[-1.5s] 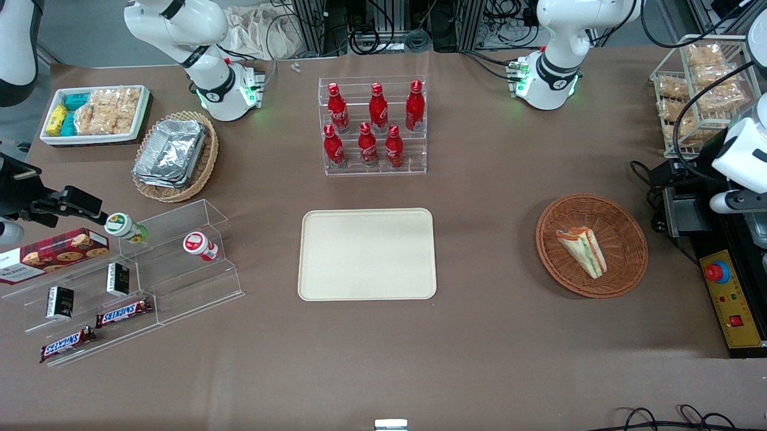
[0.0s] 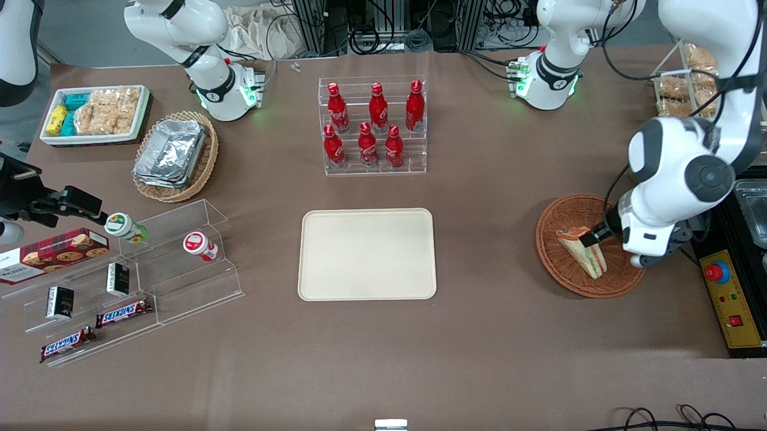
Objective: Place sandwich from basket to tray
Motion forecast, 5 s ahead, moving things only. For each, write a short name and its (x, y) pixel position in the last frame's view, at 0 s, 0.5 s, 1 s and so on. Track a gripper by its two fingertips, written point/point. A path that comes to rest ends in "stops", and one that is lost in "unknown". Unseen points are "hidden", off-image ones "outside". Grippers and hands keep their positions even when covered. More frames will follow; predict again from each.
wrapped triangular sandwich: (584, 250) (584, 250) (584, 250) (585, 249) (608, 227) (581, 210) (525, 200) hidden hidden hidden (415, 247)
gripper: (586, 241)/(614, 222) (582, 251)/(606, 231) (576, 256)/(598, 238) (579, 257)/(590, 247) (606, 233)/(612, 228) (589, 213)/(596, 209) (514, 200)/(521, 199) (450, 215)/(456, 214) (418, 238)/(423, 238) (409, 242)/(420, 242) (445, 236)/(482, 231)

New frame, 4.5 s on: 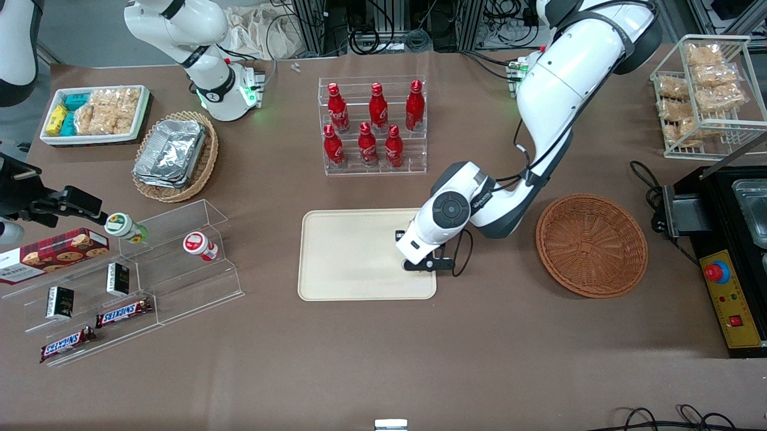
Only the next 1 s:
gripper: (409, 243)/(421, 243) (451, 234)/(487, 229) (547, 213)/(591, 212)

